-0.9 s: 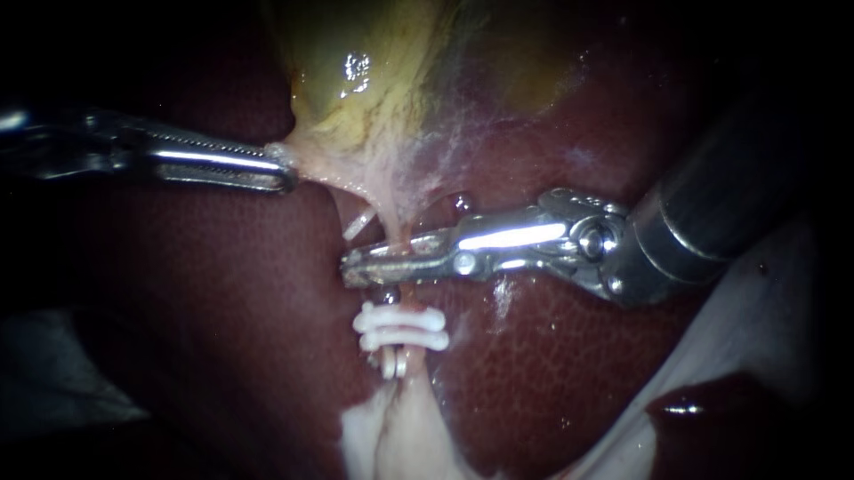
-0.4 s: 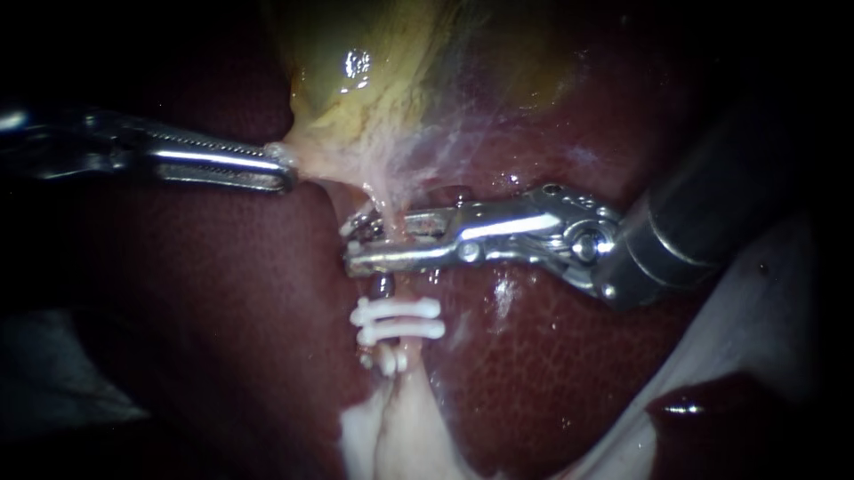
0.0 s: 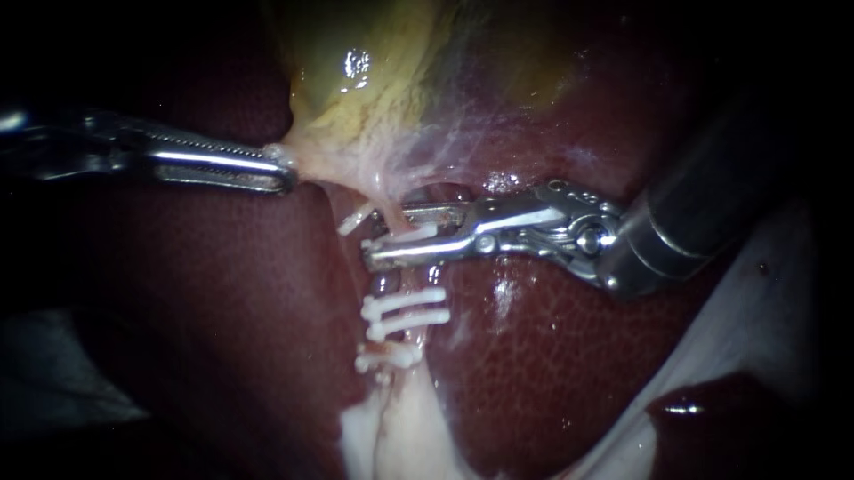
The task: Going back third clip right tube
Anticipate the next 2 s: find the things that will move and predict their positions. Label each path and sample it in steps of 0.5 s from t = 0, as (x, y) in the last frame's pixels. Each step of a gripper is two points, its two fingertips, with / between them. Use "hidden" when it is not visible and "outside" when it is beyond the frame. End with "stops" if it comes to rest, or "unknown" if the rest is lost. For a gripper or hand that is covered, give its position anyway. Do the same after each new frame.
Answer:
white surgical clip: (400, 240) (391, 261) (385, 254) (382, 251) (390, 254)
right gripper: (372, 217)/(366, 257) (408, 241)/(400, 307) (436, 223)/(429, 290) (494, 211)/(493, 289) (530, 215)/(532, 301)

